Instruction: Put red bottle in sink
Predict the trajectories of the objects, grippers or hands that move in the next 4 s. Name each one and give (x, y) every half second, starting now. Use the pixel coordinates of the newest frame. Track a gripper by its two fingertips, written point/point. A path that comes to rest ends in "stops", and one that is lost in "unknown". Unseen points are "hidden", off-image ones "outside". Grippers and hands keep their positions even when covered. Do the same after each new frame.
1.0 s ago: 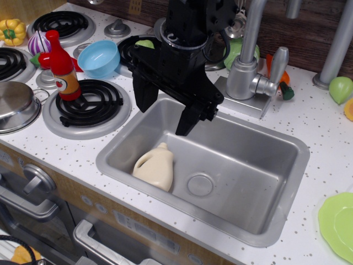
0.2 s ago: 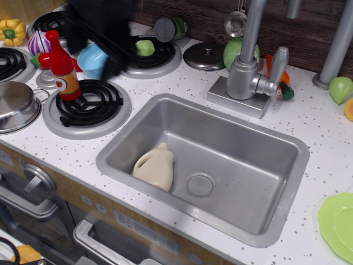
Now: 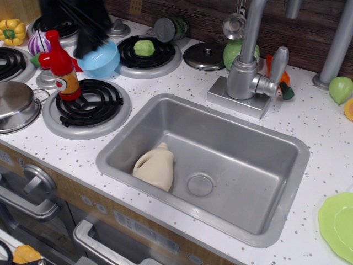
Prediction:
red bottle: (64, 71) (64, 71) (64, 71) (64, 71) (65, 72) (99, 70) (157, 114) (188, 164) (199, 184)
black gripper: (50, 34)/(78, 58) (34, 9)/(59, 35) (42, 32)/(61, 47) (45, 40)/(63, 59) (50, 44)/(64, 59) (92, 43)/(106, 52) (151, 89)/(166, 96) (180, 141)/(196, 148) (184, 156)/(210, 165)

